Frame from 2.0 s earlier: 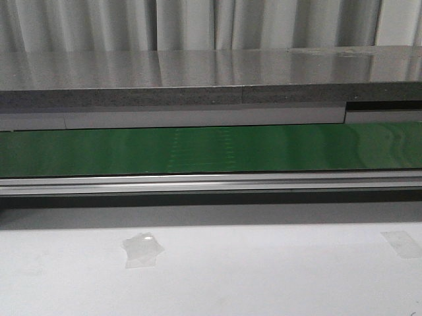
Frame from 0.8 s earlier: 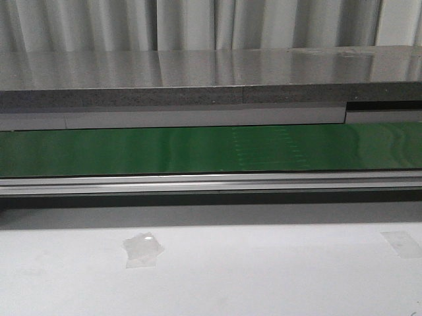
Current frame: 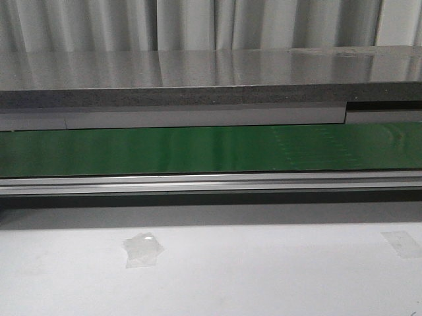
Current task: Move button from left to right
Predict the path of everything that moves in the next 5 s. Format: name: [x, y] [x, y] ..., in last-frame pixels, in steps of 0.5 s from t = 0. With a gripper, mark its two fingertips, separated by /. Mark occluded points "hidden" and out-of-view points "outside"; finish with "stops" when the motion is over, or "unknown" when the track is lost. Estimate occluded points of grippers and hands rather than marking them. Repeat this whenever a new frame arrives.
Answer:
black push button with yellow cap: hidden hidden hidden hidden [14, 144] [38, 145] [68, 145] [97, 145] [127, 144] [159, 143] [191, 142]

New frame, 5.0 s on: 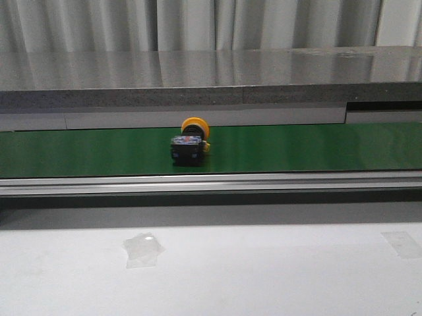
black push button with yellow cap: [191, 142] [222, 142] [250, 141] [279, 140] [310, 140] [339, 139] [364, 131] [405, 87] hidden hidden hidden
robot's right gripper: outside outside outside outside [354, 78]/[405, 83] [329, 124]/[375, 124] [341, 141]/[365, 140] [408, 92]/outside outside outside outside

